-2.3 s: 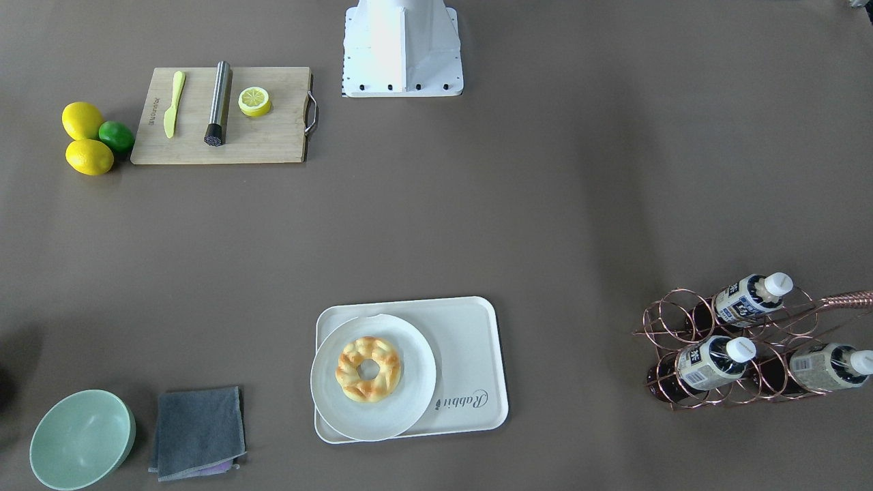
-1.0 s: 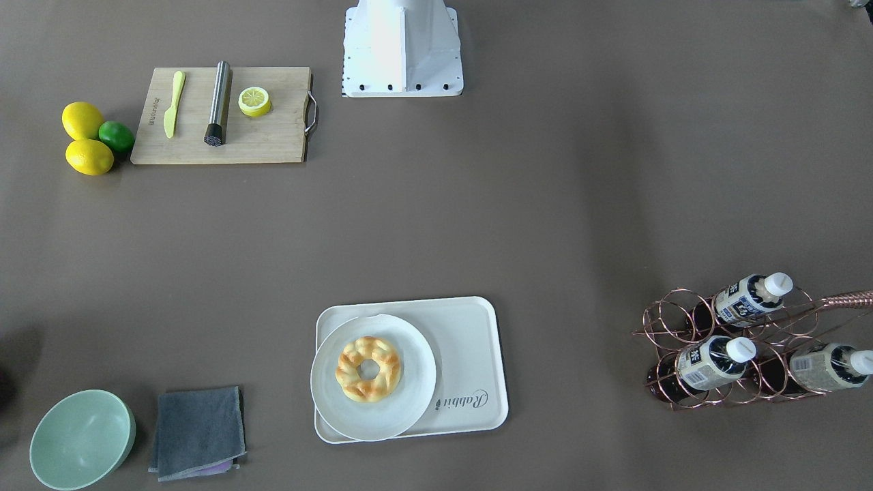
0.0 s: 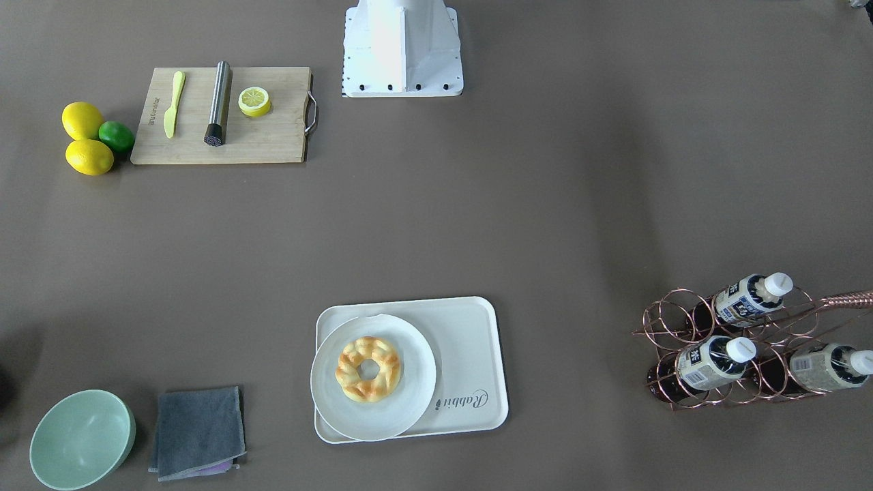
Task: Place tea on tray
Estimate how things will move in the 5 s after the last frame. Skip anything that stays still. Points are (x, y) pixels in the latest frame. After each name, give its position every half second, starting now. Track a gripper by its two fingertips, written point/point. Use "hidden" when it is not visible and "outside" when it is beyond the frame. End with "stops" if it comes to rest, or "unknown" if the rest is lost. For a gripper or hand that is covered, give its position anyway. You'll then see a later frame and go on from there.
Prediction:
robot's left gripper: outside outside outside outside/(866, 216) outside/(822, 231) (842, 259)/(782, 252) (808, 269)/(750, 264) (788, 284)/(736, 279) (796, 286)/(744, 280) (797, 288)/(750, 283) (789, 289)/(765, 286)
robot's right gripper: outside outside outside outside (126, 218)/(64, 243) (191, 217)/(133, 240) stops

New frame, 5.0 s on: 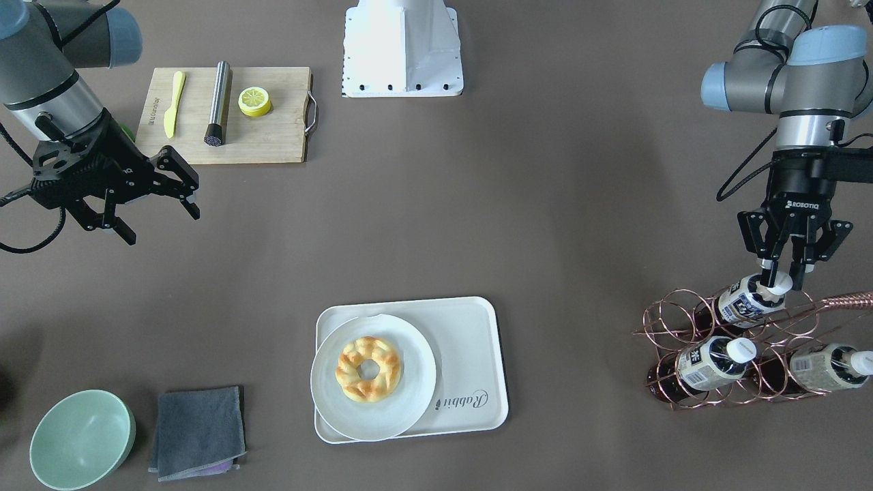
dark tea bottle with white cap: (741, 304) (770, 290) (800, 275) (763, 258) (712, 239) (653, 221) (527, 204) (451, 193) (432, 189) stops
robot's left gripper: (791, 289)/(767, 286) (838, 286)/(814, 283) outside/(852, 252) outside (863, 211)/(837, 205) (724, 193)/(699, 187) (528, 168)/(505, 164) (455, 162)/(435, 160) (440, 158)/(420, 156) stops
robot's right gripper: (196, 216)/(138, 240) (196, 215)/(138, 239) (196, 213)/(137, 237) (195, 211)/(136, 235) (200, 208)/(141, 234) (226, 204)/(168, 231) (265, 195)/(209, 225) (273, 194)/(216, 224) stops

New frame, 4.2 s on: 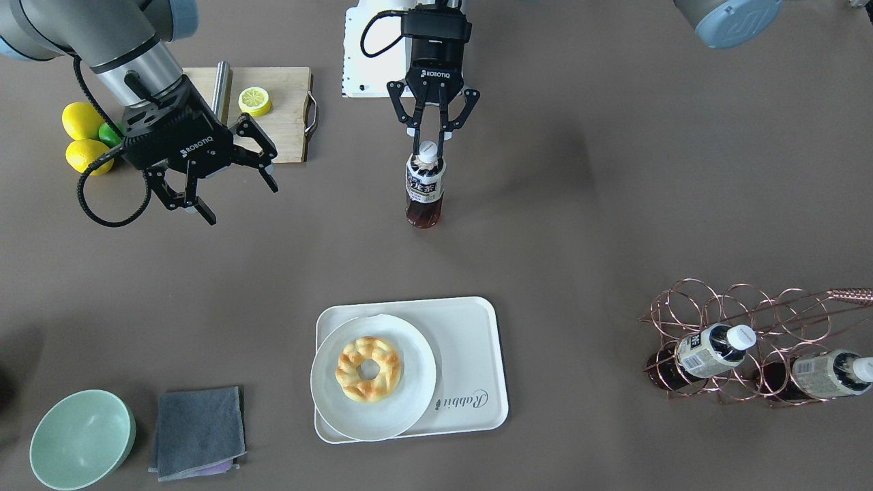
robot's left gripper: (439, 157)/(419, 155) (443, 160)/(423, 158) (450, 153)/(415, 150) (489, 128)/(430, 118) (580, 151)/(519, 139) (742, 174)/(676, 160) (778, 204)/(714, 189) (779, 205)/(716, 189) (783, 206)/(720, 189) stops
robot's right gripper: (274, 190)/(217, 220) (274, 188)/(218, 218) (276, 188)/(220, 218) (300, 183)/(245, 214) (374, 153)/(322, 186) (420, 127)/(369, 156) (425, 131)/(374, 152) (435, 134)/(386, 154) (448, 127)/(400, 147) (453, 141)/(406, 160) (453, 156)/(410, 172)

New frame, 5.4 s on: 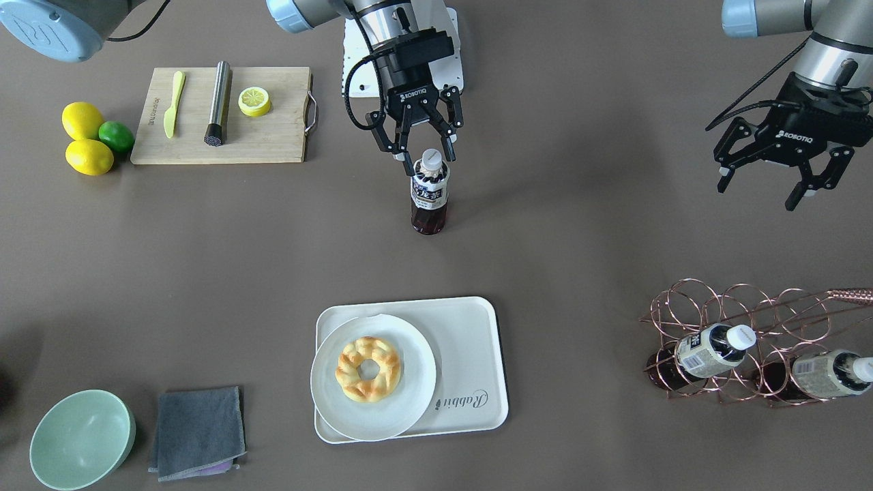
dark tea bottle with white cap: (430, 194) (431, 193) (434, 195) (447, 220) (460, 246) (460, 282) (459, 319) (458, 349) stops
robot's left gripper: (786, 207)/(723, 191) (786, 207)/(723, 190) (788, 206)/(725, 188) (803, 196)/(741, 177) (862, 189)/(799, 171) outside/(816, 169) outside/(816, 173) outside/(816, 173) outside/(820, 168) outside outside
robot's right gripper: (448, 161)/(414, 175) (448, 160)/(418, 171) (447, 159)/(429, 166) (462, 164)/(441, 173) (484, 238)/(461, 247) (496, 322)/(473, 330) (479, 335)/(457, 342) (480, 330)/(453, 339) (478, 321)/(414, 341) (278, 292)/(212, 308) (26, 230)/outside

